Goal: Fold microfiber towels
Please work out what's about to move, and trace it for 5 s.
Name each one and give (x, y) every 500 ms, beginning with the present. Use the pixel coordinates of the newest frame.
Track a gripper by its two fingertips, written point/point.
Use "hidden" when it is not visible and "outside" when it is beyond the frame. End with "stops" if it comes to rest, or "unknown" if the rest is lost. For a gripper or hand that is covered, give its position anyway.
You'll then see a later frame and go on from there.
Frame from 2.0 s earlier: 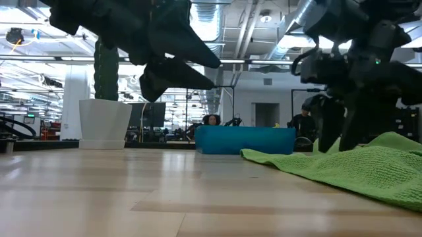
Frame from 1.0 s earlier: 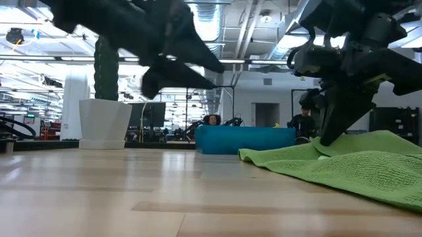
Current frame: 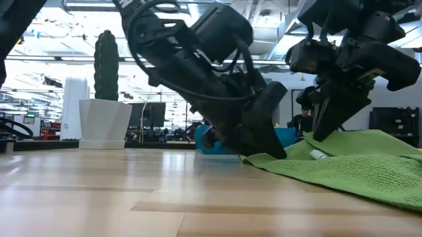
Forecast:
green microfiber towel: (363, 167) (358, 163) (353, 160) (351, 158) (349, 158) (349, 158) (348, 158) (340, 151) (308, 123) (234, 95) (211, 80)
robot's left gripper: (261, 169)/(275, 169) (255, 179)/(268, 178) (250, 148)/(258, 143) (267, 91)/(272, 79) outside outside outside outside (292, 50)/(292, 50) outside (151, 3)/(151, 3)
robot's right gripper: (317, 140)/(315, 140) (365, 139)/(362, 139) (349, 111)/(349, 111) (316, 96)/(315, 97) (309, 98)/(308, 98) (309, 98)/(308, 98) (309, 99)/(308, 99) (307, 98)/(307, 98) (286, 57)/(286, 57) (261, 18)/(261, 18) (258, 8)/(258, 9)

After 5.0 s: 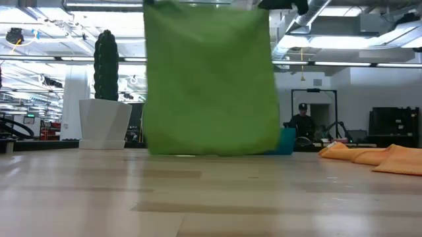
green microfiber towel: (211, 80) (185, 76) (171, 98) (169, 112) (171, 125) (170, 128) (168, 124) (166, 120) (164, 126) (171, 136) (162, 137)
robot's left gripper: (151, 3)/(151, 3) outside (96, 18)/(95, 18) (51, 68)/(51, 68) (96, 87)/(96, 87) (97, 95)/(97, 95) (97, 81)/(97, 81) (93, 52)/(93, 52) (96, 74)/(96, 74) (95, 104)/(95, 104) (87, 92)/(87, 92)
robot's right gripper: (258, 8)/(258, 9) (253, 5)/(253, 5) (252, 11)/(252, 11) (267, 77)/(268, 77) (249, 98)/(250, 99) (247, 107)/(247, 107) (255, 95)/(255, 95) (258, 80)/(258, 81) (254, 92)/(254, 92) (252, 112)/(253, 113) (248, 120)/(248, 120)

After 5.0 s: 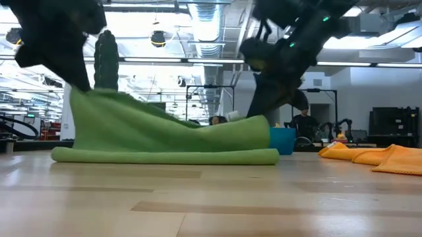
green microfiber towel: (162, 137) (152, 133) (150, 129) (168, 133) (162, 143) (165, 145) (168, 148) (167, 155) stops
robot's left gripper: (87, 92)/(87, 92) (57, 33)/(57, 33) (77, 90)/(77, 90) (93, 94)/(93, 94) (89, 114)/(89, 114) (98, 119)/(98, 119) (103, 128)/(103, 128) (102, 127)/(107, 128) (113, 119)/(116, 122) (112, 113)/(108, 112) (117, 134)/(109, 136)
robot's right gripper: (248, 120)/(248, 120) (259, 91)/(259, 92) (254, 123)/(255, 123) (259, 97)/(259, 97) (254, 129)/(254, 129) (252, 126)/(252, 126) (252, 128)/(253, 128) (248, 128)/(250, 128) (243, 124)/(247, 126) stops

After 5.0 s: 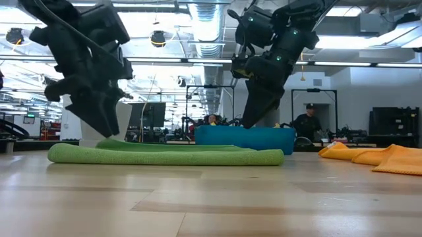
robot's left gripper: (117, 134)/(109, 136) (116, 140)/(113, 141) (126, 131)/(126, 131) (127, 131)/(124, 131) (118, 135)/(109, 137) (114, 140)/(106, 142) (109, 149)/(105, 151) (119, 142)/(119, 142) (121, 139)/(121, 139) stops
robot's right gripper: (243, 125)/(246, 128) (244, 125)/(246, 128) (244, 125)/(246, 128) (244, 125)/(246, 128) (243, 125)/(245, 127) (243, 125)/(245, 127) (243, 125)/(245, 127) (244, 125)/(245, 128) (244, 126)/(246, 128) (245, 156)/(244, 154) (234, 142)/(233, 141)

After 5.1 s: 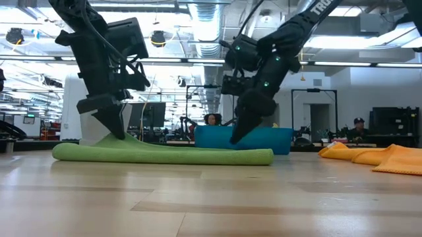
robot's left gripper: (122, 138)/(122, 138) (122, 138)/(122, 138) (122, 138)/(122, 138) (118, 135)/(118, 135) (127, 133)/(127, 133) (119, 132)/(118, 136) (137, 91)/(139, 86) (116, 109)/(116, 109) (100, 145)/(100, 145) (79, 163)/(79, 163) (62, 129)/(62, 129)
robot's right gripper: (232, 143)/(232, 143) (234, 154)/(232, 152) (230, 145)/(230, 145) (234, 142)/(234, 142) (234, 142)/(234, 142) (235, 139)/(235, 138) (219, 80)/(220, 85) (218, 107)/(218, 107) (221, 162)/(221, 162) (232, 170)/(232, 170) (239, 128)/(239, 129)

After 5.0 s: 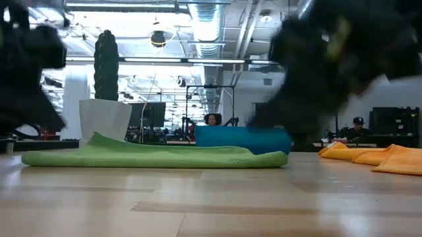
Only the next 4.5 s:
robot's left gripper: (62, 129)/(62, 129) (101, 127)/(101, 127) (98, 146)/(98, 146) (107, 136)/(107, 136) (102, 80)/(102, 80) (83, 153)/(83, 153) (72, 166)/(72, 166) (77, 165)/(77, 165) (77, 128)/(77, 128) (121, 123)/(121, 123)
robot's right gripper: (239, 128)/(239, 129) (226, 120)/(227, 121) (229, 155)/(229, 155) (225, 113)/(225, 113) (229, 114)/(229, 115) (234, 173)/(234, 173) (242, 147)/(242, 148) (280, 165)/(280, 166) (277, 119)/(277, 120) (264, 151)/(264, 152)

